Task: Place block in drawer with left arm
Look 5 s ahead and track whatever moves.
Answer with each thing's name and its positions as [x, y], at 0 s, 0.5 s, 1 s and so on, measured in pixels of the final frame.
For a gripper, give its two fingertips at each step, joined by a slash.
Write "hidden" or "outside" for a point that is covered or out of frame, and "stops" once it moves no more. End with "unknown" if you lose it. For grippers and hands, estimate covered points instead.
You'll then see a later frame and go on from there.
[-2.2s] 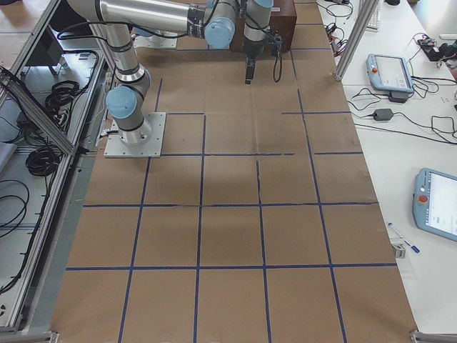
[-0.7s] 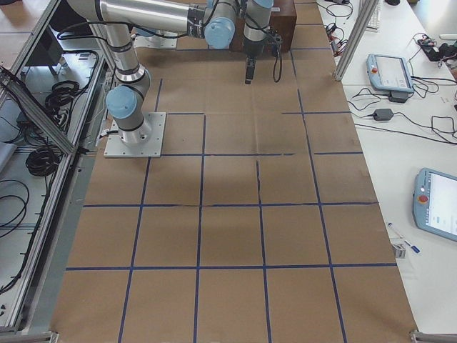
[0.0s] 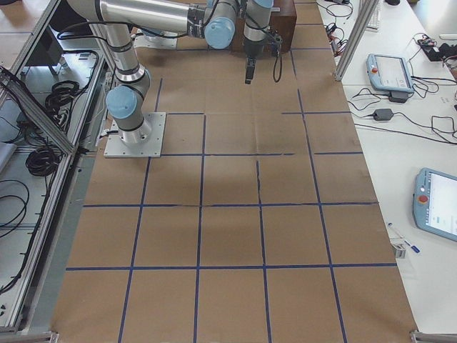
robot's left gripper: outside outside outside outside outside outside outside outside stops

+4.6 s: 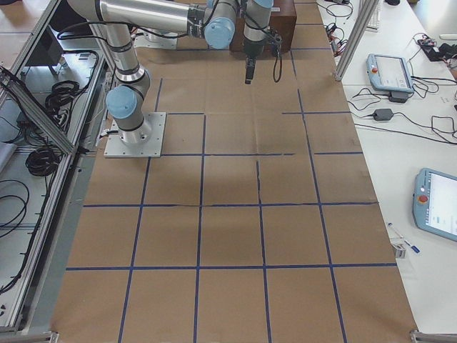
robot's left gripper: outside outside/[261, 0] outside outside outside outside outside outside outside outside outside

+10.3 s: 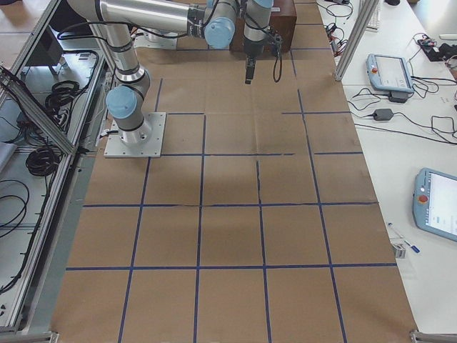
robot's left gripper: outside outside outside outside outside outside outside outside outside/[243, 2] stops

